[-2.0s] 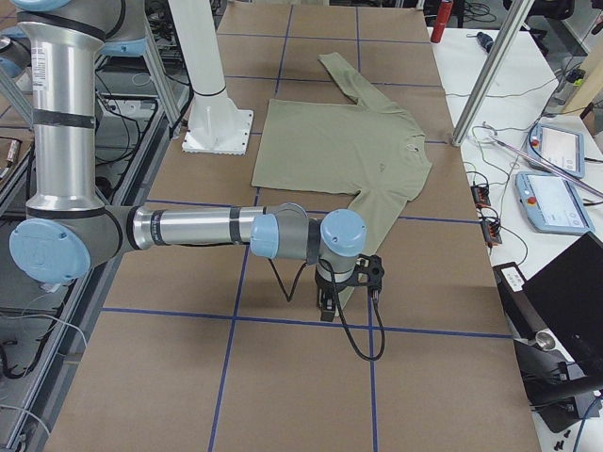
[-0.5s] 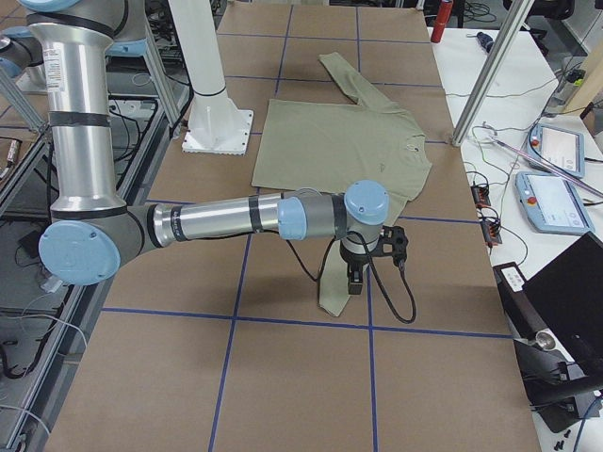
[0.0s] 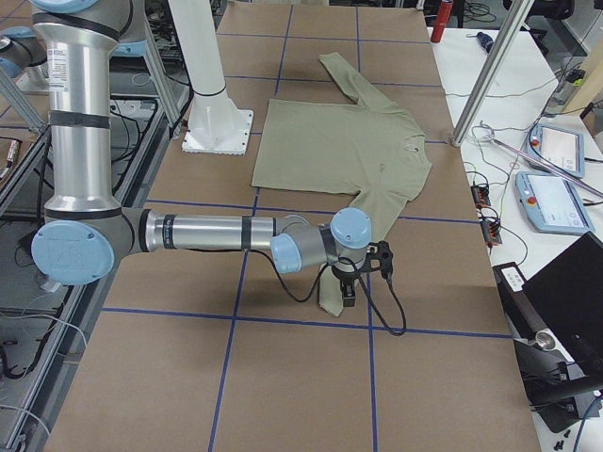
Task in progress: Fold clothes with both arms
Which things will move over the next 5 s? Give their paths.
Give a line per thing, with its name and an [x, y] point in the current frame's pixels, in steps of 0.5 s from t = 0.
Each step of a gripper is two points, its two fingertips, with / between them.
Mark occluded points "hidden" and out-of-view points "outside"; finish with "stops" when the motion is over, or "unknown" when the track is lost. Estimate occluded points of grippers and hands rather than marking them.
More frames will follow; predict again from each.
robot's right gripper: [344, 269]/[347, 299] [336, 283]/[341, 312] [330, 287]/[335, 315] [325, 296]/[330, 324] [324, 294]/[329, 322] [325, 299]/[329, 318] [326, 302]/[328, 316] [327, 308]/[327, 308] [327, 307]/[327, 308] [326, 296]/[330, 318] [325, 295]/[329, 323]

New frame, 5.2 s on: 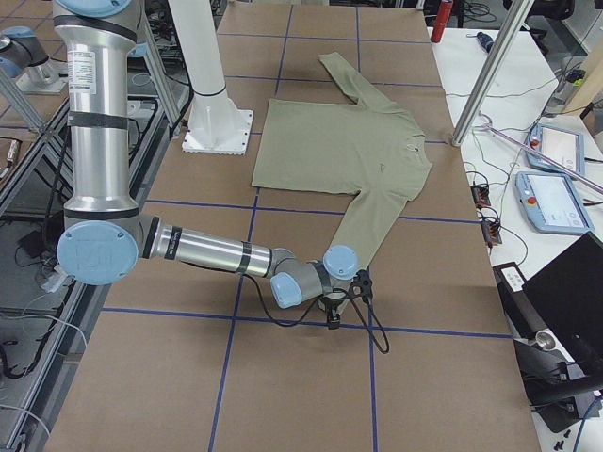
olive green long-sleeve shirt: [349, 158] [349, 158] [349, 158] [349, 158] [349, 157] [349, 156] [349, 152] [348, 147] [346, 142] stops
robot's right gripper: [325, 297]/[329, 324] [324, 299]/[328, 327] [324, 306]/[326, 323] [326, 310]/[326, 314] [331, 300]/[331, 301] [354, 251]/[354, 252] [381, 180]/[381, 180] [388, 118]/[388, 119] [382, 87]/[382, 88] [370, 86]/[370, 86] [360, 84]/[360, 85]

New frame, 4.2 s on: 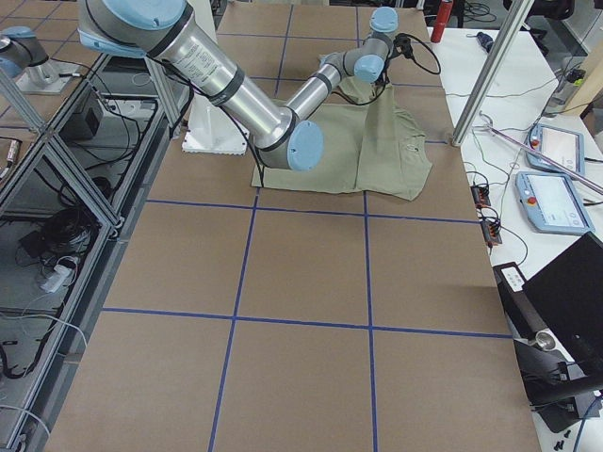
robot's left gripper: outside outside outside outside outside outside/[352, 4] [356, 12]/[355, 18] [347, 27]/[348, 35] [331, 44]/[333, 52] [328, 50]/[330, 58] [329, 50]/[330, 59]
robot's right gripper: [377, 84]/[377, 84] [365, 84]/[365, 84] [361, 88]/[361, 89] [360, 92]/[361, 93] [358, 81]/[362, 88] [355, 76]/[361, 91] [352, 93]/[356, 109] [358, 127]/[360, 143] [355, 164]/[362, 184] [351, 184]/[358, 206] [349, 185]/[356, 207]

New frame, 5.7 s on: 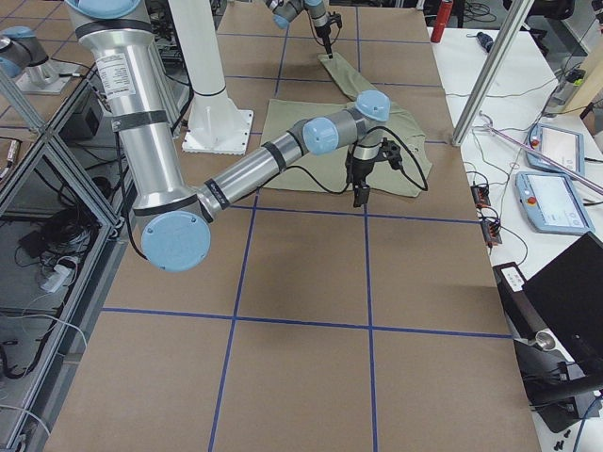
robot's left gripper: [329, 51]/[330, 60] [329, 51]/[331, 61] [329, 52]/[331, 61] [330, 55]/[331, 60] [330, 56]/[331, 60] [331, 57]/[331, 58] [330, 57]/[330, 58] [333, 60]/[333, 61] [352, 66]/[352, 66] [378, 63]/[378, 64] [372, 84]/[372, 84]
robot's right gripper: [349, 184]/[356, 206] [350, 183]/[357, 206] [350, 182]/[357, 204] [350, 181]/[357, 203] [350, 181]/[357, 203] [350, 181]/[358, 204] [350, 183]/[357, 205] [348, 190]/[354, 213] [341, 208]/[346, 233] [335, 218]/[340, 244] [333, 219]/[338, 246]

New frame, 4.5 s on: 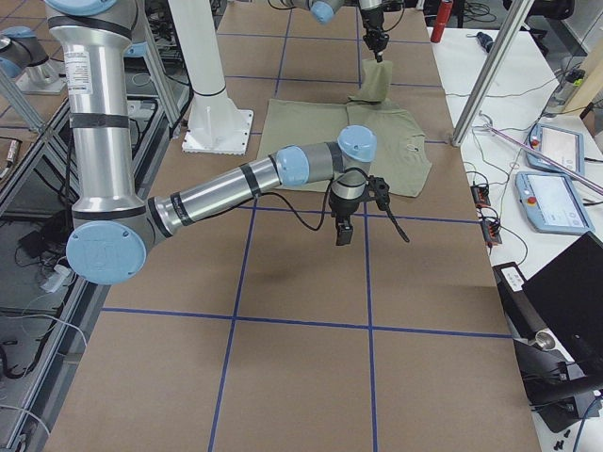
robot's left gripper: [377, 63]/[377, 64] [372, 83]/[373, 83] [367, 116]/[367, 116] [362, 133]/[362, 133] [353, 150]/[359, 150] [352, 141]/[366, 143] [336, 101]/[344, 105] [324, 79]/[325, 88] [320, 69]/[318, 79] [318, 63]/[314, 73] [316, 63]/[312, 73]
robot's right gripper: [335, 218]/[340, 244] [333, 219]/[338, 246] [333, 219]/[338, 245] [334, 218]/[339, 244] [337, 213]/[342, 239] [338, 206]/[343, 232] [339, 192]/[342, 219] [327, 182]/[328, 207] [311, 163]/[308, 185] [289, 156]/[283, 175] [269, 161]/[261, 179]

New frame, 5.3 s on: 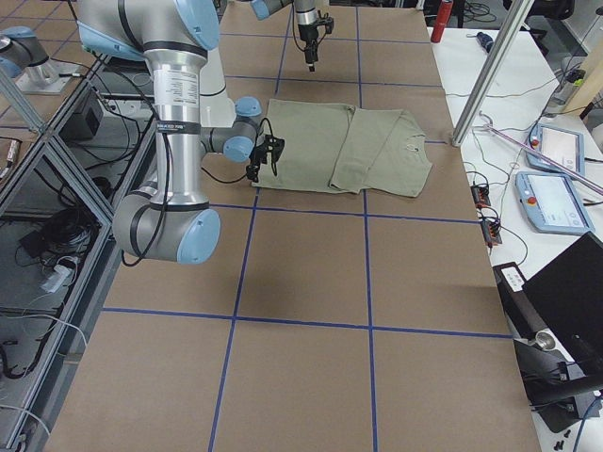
robot's left gripper: [315, 63]/[312, 72] [314, 60]/[311, 69] [314, 59]/[310, 68] [313, 58]/[310, 67] [314, 58]/[310, 67] [313, 58]/[310, 67] [314, 58]/[310, 67] [313, 58]/[310, 67] [290, 72]/[291, 82] [276, 85]/[278, 97] [275, 90]/[277, 102]
robot's right gripper: [263, 166]/[255, 183] [260, 170]/[251, 187] [259, 177]/[250, 193] [258, 176]/[250, 192] [257, 179]/[251, 189] [256, 180]/[252, 188] [255, 182]/[254, 184] [258, 179]/[257, 179] [265, 173]/[264, 173] [269, 167]/[269, 167] [270, 165]/[270, 166]

